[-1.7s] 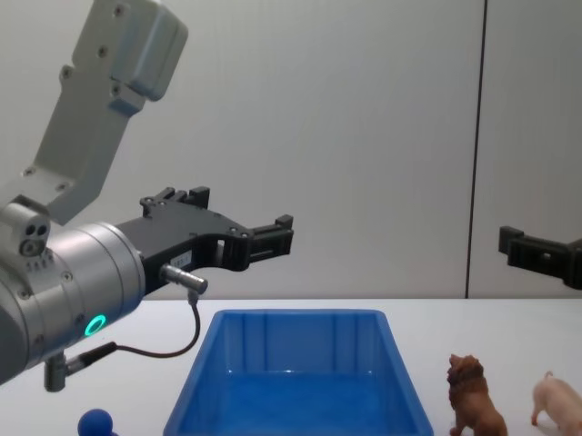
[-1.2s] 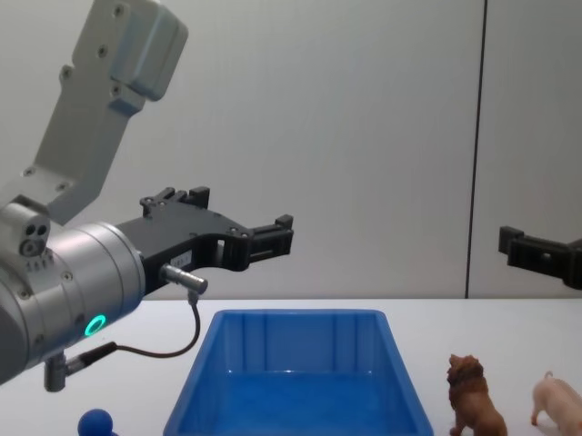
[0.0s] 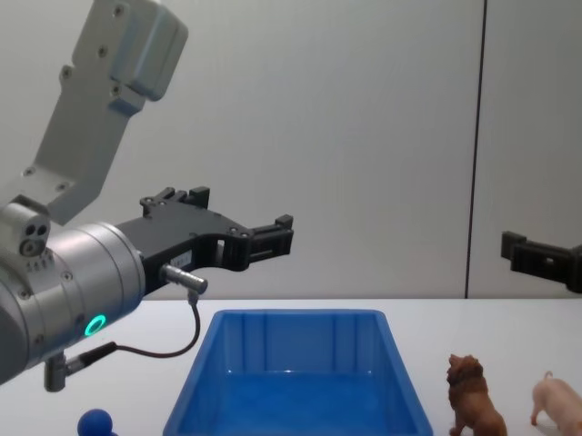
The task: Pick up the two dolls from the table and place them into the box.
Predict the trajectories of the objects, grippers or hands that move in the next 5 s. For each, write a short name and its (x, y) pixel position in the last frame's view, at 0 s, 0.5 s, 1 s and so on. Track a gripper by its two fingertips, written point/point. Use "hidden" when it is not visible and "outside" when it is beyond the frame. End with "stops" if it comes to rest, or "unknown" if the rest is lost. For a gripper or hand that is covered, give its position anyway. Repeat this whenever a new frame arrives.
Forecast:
pink toy pig: (562, 407) (562, 407) (562, 407) (562, 407) (559, 403) (549, 364) (494, 302) (395, 298) (261, 410) (261, 416) (261, 416)
right gripper: (508, 244)/(580, 232) (525, 315)/(580, 302) (542, 387)/(580, 372) outside (555, 433)/(580, 421) (544, 397)/(575, 386) (489, 335)/(524, 325) (410, 300)/(451, 288) (336, 323)/(389, 306) (361, 321)/(432, 299) (417, 337)/(494, 318)

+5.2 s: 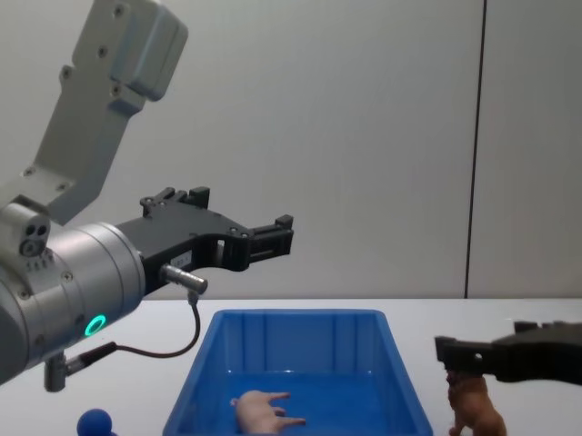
brown toy lion: (474, 401) (474, 401) (470, 400) (461, 386) (410, 380) (360, 375) (326, 377) (314, 381) stops
left gripper: (201, 196)/(286, 225) (201, 196)/(286, 225) (201, 196)/(286, 225) (201, 196)/(286, 225) (201, 196)/(286, 225) (201, 196)/(286, 225) (201, 196)/(286, 225) (201, 196)/(286, 225) (191, 199)/(275, 230) (147, 224)/(234, 255) (85, 295)/(176, 322)
right gripper: (441, 349)/(519, 332) (454, 394)/(532, 378) (438, 403)/(490, 395) (434, 389)/(472, 381) (386, 346)/(430, 338) (338, 302)/(388, 294) (319, 293)/(381, 282) (348, 300)/(421, 284) (405, 298)/(479, 280) (427, 297)/(503, 277) (434, 297)/(510, 277)

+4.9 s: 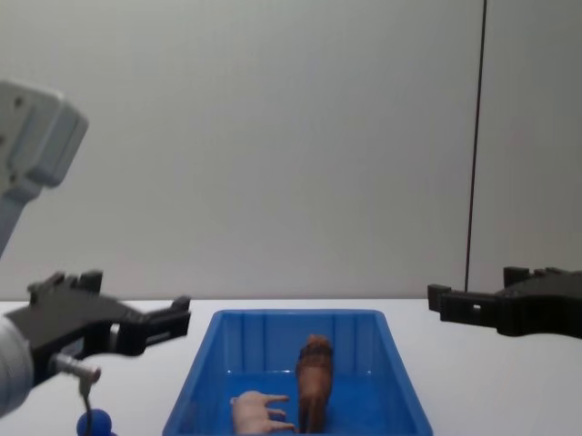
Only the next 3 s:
blue toy figure: (96, 433) (96, 433) (96, 433) (96, 433) (137, 358) (191, 313) (274, 379)
left gripper: (93, 280)/(183, 307) (56, 358)/(147, 380) (48, 415)/(138, 434) (71, 428)/(136, 434) (117, 349)/(169, 359) (175, 277)/(219, 291) (256, 242)/(315, 263)

